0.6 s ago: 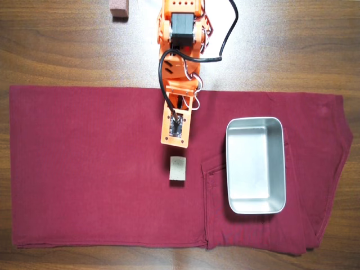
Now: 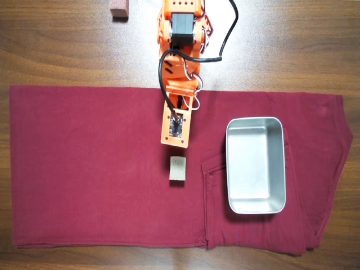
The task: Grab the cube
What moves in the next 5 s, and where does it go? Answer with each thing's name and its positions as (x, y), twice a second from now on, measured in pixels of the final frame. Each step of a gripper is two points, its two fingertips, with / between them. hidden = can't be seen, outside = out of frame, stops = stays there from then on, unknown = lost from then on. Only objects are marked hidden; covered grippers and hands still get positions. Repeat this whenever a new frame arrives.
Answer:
beige cube: (178, 168) hidden hidden hidden hidden hidden hidden hidden hidden (251, 175) (251, 175)
orange robot gripper: (174, 138)/(179, 138) (171, 150)/(190, 150) (168, 163)/(200, 161) (163, 170)/(200, 170) (164, 170)/(189, 172) (188, 170)/(203, 170) (222, 170)/(237, 166) (246, 173)/(261, 168) (220, 181)/(234, 179) (168, 154)/(173, 154) (168, 138)/(173, 138)

